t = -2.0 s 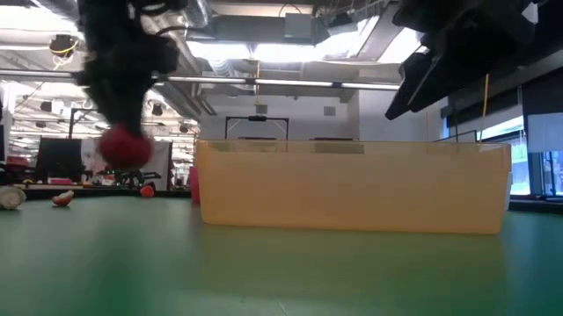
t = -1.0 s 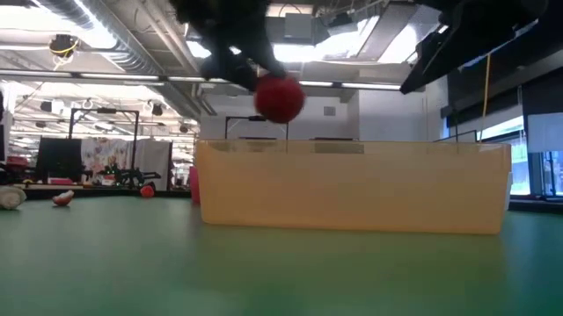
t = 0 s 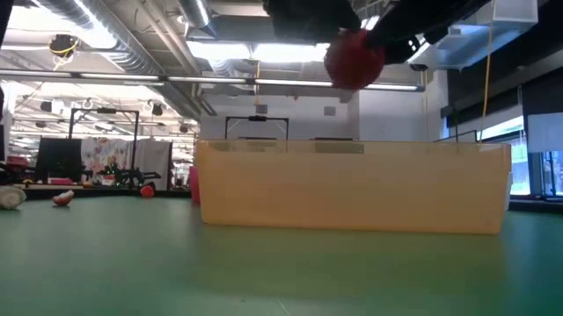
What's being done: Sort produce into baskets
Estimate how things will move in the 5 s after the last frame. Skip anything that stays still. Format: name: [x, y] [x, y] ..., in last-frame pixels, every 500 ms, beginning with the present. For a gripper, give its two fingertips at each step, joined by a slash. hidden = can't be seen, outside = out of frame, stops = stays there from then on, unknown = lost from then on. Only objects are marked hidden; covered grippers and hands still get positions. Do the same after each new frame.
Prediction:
red apple: [355, 59] [334, 134] [317, 194] [317, 194] [316, 193] [314, 193] [310, 192] [311, 152] [333, 84] [347, 52] [350, 47]
robot's left gripper: [347, 42]/[357, 28] [338, 52]/[349, 38] [306, 123]/[319, 114] [308, 142]/[322, 132] [308, 142]/[323, 131] [302, 146]/[327, 128] [294, 195]/[322, 182] [299, 179]/[318, 167] [333, 81]/[350, 51] [345, 69]/[362, 36] [348, 64]/[365, 29]
robot's right gripper: [364, 44]/[354, 68] [370, 69]/[361, 82] [389, 90]/[377, 101] [397, 99]/[384, 108] [397, 99]/[384, 108] [402, 109]/[388, 115] [402, 109]/[389, 117] [401, 107]/[387, 115] [374, 59]/[360, 79] [366, 45]/[349, 67] [361, 39]/[343, 69]

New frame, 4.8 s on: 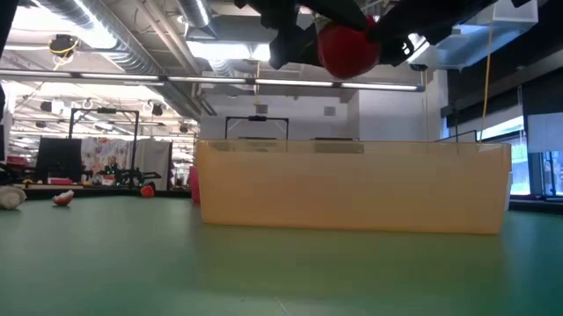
red apple: [348, 48] [353, 46] [359, 48] [370, 71] [381, 94] hidden hidden hidden hidden hidden hidden
robot's left gripper: [348, 65]/[364, 29] [356, 54]/[374, 17] [351, 60]/[372, 25] [332, 43]/[349, 11] [295, 72]/[307, 54] [281, 109]/[291, 104] [280, 111]/[290, 106] [280, 111]/[291, 105] [273, 110]/[284, 100] [268, 99]/[279, 78] [172, 98]/[174, 75]
robot's right gripper: [366, 38]/[348, 64] [356, 35]/[339, 63] [354, 49]/[342, 67] [366, 56]/[358, 65] [372, 97]/[378, 94] [385, 144]/[394, 144] [386, 180]/[397, 180] [385, 182]/[398, 181] [374, 139]/[385, 145] [374, 112]/[375, 127] [384, 105]/[378, 123]

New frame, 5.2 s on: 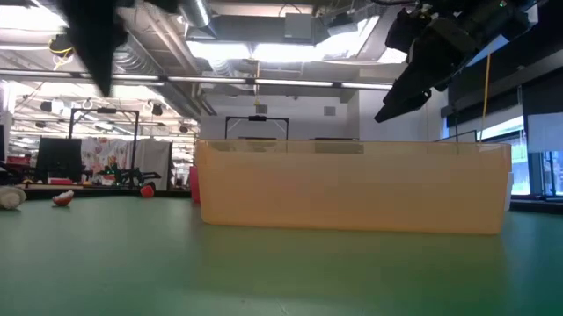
red apple: hidden hidden hidden hidden hidden hidden hidden hidden [21, 81] [114, 103] [246, 107]
robot's left gripper: [107, 96]/[105, 79] [34, 80]/[16, 54] outside outside outside outside outside outside outside [119, 93]/[116, 83] [238, 99]/[247, 90]
robot's right gripper: [384, 104]/[377, 121] [384, 106]/[378, 122] [385, 107]/[379, 123] [390, 113]/[384, 128] [391, 114]/[384, 128] [391, 114]/[384, 128] [391, 114]/[384, 128] [393, 115]/[385, 129] [394, 116]/[387, 130] [397, 119]/[389, 132] [400, 132]/[396, 137]

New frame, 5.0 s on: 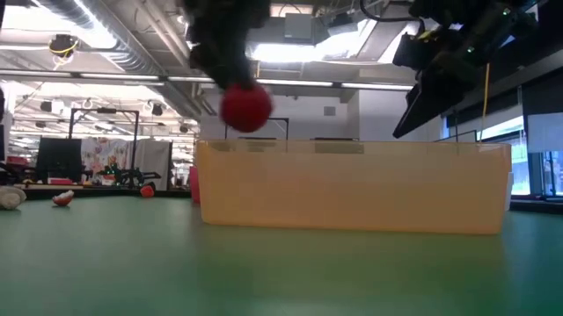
red apple: [246, 107] [304, 86] [328, 100] [359, 119] [381, 134] [382, 136] hidden hidden hidden hidden hidden
robot's left gripper: [238, 99]/[247, 90] [292, 83]/[304, 72] [320, 93]/[332, 83] [355, 107]/[367, 98] [366, 134]/[381, 126] [367, 133]/[382, 126] [365, 133]/[386, 123] [352, 93]/[367, 81] [336, 88]/[351, 76] [279, 72]/[290, 53] [249, 68]/[253, 44]
robot's right gripper: [400, 132]/[396, 137] [411, 139]/[408, 138] [420, 104]/[422, 106] [427, 101]/[427, 104] stops

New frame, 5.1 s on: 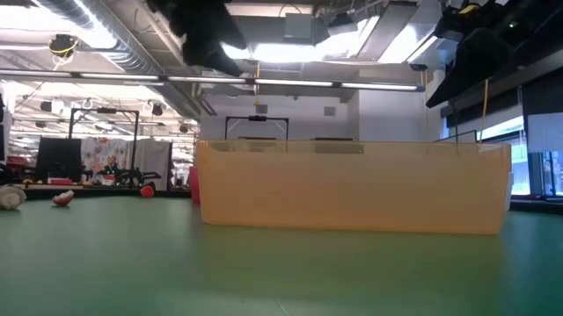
whitish produce piece: [10, 197] [10, 197] [10, 197] [10, 197] [10, 197] [10, 197] [10, 197] [27, 192] [119, 120] hidden hidden
robot's left gripper: [240, 75]/[244, 50] [167, 111]/[177, 92] [102, 116]/[118, 104] [57, 124]/[69, 116] [10, 151]/[22, 153] outside/[11, 185] outside [13, 205]/[14, 206] [111, 135]/[111, 132] [235, 91]/[236, 87] [258, 112]/[262, 105]
robot's right gripper: [430, 102]/[428, 107] [437, 107]/[433, 112] [443, 114]/[437, 118] stops

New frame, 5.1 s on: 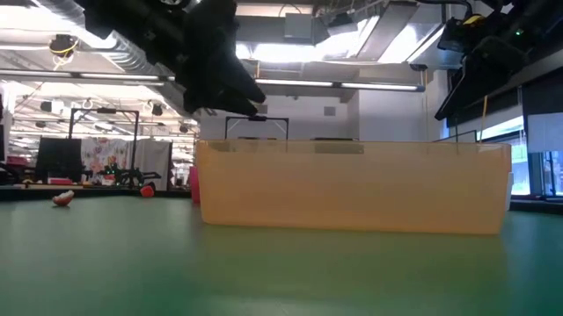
red and white apple piece: [62, 198] [62, 198] [62, 198] [60, 198] [100, 170] hidden hidden hidden hidden hidden hidden
robot's left gripper: [257, 112]/[263, 101] [177, 121]/[185, 101] [67, 170]/[90, 169] [53, 203]/[69, 205] [77, 198]/[78, 198] [220, 69]/[220, 66] [268, 92]/[270, 84] [239, 103]/[243, 79] [39, 145]/[48, 139] outside outside

